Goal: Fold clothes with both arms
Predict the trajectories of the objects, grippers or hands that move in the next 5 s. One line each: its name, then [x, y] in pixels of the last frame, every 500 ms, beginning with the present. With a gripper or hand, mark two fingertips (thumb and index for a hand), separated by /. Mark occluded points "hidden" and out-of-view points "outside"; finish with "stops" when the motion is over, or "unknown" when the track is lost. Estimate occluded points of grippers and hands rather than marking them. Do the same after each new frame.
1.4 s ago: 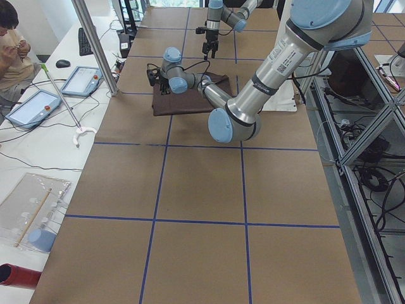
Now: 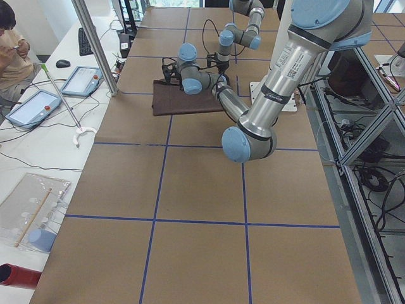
robot's left gripper: [181, 89]/[179, 80] [181, 90]/[179, 80] [181, 90]/[179, 80] [181, 90]/[179, 80] [181, 90]/[178, 81] [181, 90]/[178, 81] [181, 90]/[178, 81] [181, 90]/[178, 81] [182, 90]/[179, 80] [197, 93]/[193, 83] [223, 100]/[218, 92]
robot's right gripper: [220, 85]/[220, 76] [221, 77]/[218, 67] [223, 70]/[220, 61] [222, 77]/[225, 70] [220, 81]/[224, 78] [220, 80]/[223, 77] [221, 77]/[223, 76] [222, 77]/[223, 77] [222, 77]/[223, 77] [225, 72]/[225, 71] [227, 70]/[227, 70]

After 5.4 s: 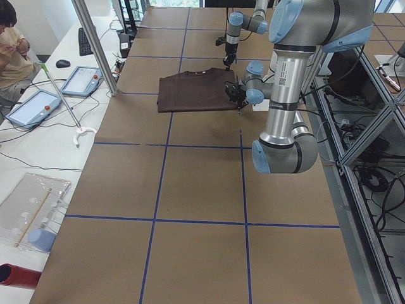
hand on the left: [13, 46]/[16, 47] [13, 47]/[16, 48] [13, 47]/[16, 48] [13, 47]/[16, 48] [12, 47]/[16, 49] [12, 48]/[15, 50] [11, 49]/[14, 51] [7, 44]/[10, 46] [3, 38]/[5, 40] [2, 38]/[5, 40] [6, 41]/[9, 43]
hand on the right: [20, 42]/[17, 46] [19, 43]/[17, 46] [18, 43]/[17, 46] [18, 43]/[16, 46] [19, 43]/[18, 47] [20, 44]/[21, 49] [22, 44]/[24, 51] stops
robot's left gripper: [236, 108]/[230, 101] [243, 109]/[237, 102] [241, 107]/[239, 105] [238, 104]/[238, 103] [242, 87]/[242, 87] [226, 83]/[226, 83] [212, 87]/[212, 87] [198, 88]/[198, 88] [187, 92]/[187, 92] [182, 93]/[182, 93] [180, 96]/[180, 95]
robot's right gripper: [227, 71]/[228, 70] [229, 71]/[229, 71] [229, 71]/[230, 71] [230, 72]/[230, 71] [234, 64]/[235, 63] [222, 63]/[222, 63] [207, 64]/[207, 64] [199, 63]/[199, 63] [193, 65]/[194, 65] stops

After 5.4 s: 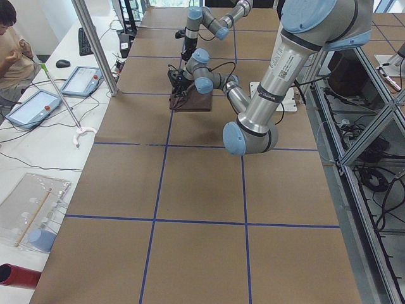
hand on the left: [17, 52]/[21, 54] [16, 50]/[20, 52] [15, 48]/[18, 49] [14, 47]/[18, 48] [14, 46]/[18, 48] [14, 46]/[18, 47] [14, 46]/[18, 47] [14, 46]/[18, 47] [14, 46]/[18, 47] [13, 48]/[17, 50] [11, 51]/[16, 54]
robot's left gripper: [175, 96]/[174, 95] [175, 98]/[171, 89] [179, 90]/[176, 82] [182, 86]/[179, 77] [182, 86]/[180, 77] [183, 86]/[180, 78] [183, 85]/[180, 77] [184, 86]/[181, 78] [186, 95]/[184, 87] [175, 123]/[177, 114] [160, 170]/[170, 154]
robot's right gripper: [187, 65]/[188, 65] [182, 65]/[190, 62] [194, 72]/[197, 70] [202, 83]/[202, 83] [198, 87]/[198, 87] [191, 87]/[191, 87] [172, 75]/[172, 75] [165, 64]/[165, 64] [162, 44]/[162, 44] [170, 19]/[170, 17] [184, 13]/[185, 9]

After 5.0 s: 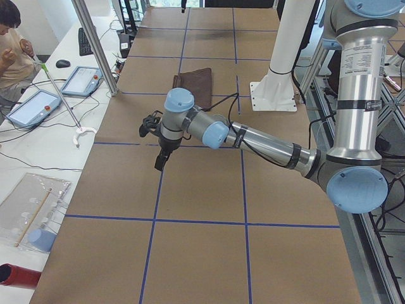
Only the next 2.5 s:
robot's left gripper: [160, 169]/[170, 152] [173, 194]/[179, 173] [176, 204]/[180, 182] [175, 207]/[180, 186] [170, 203]/[175, 182] [168, 202]/[173, 180]
robot's right gripper: [184, 13]/[185, 9] [192, 15]/[193, 11] [196, 16]/[196, 12] [198, 15]/[198, 11] stops

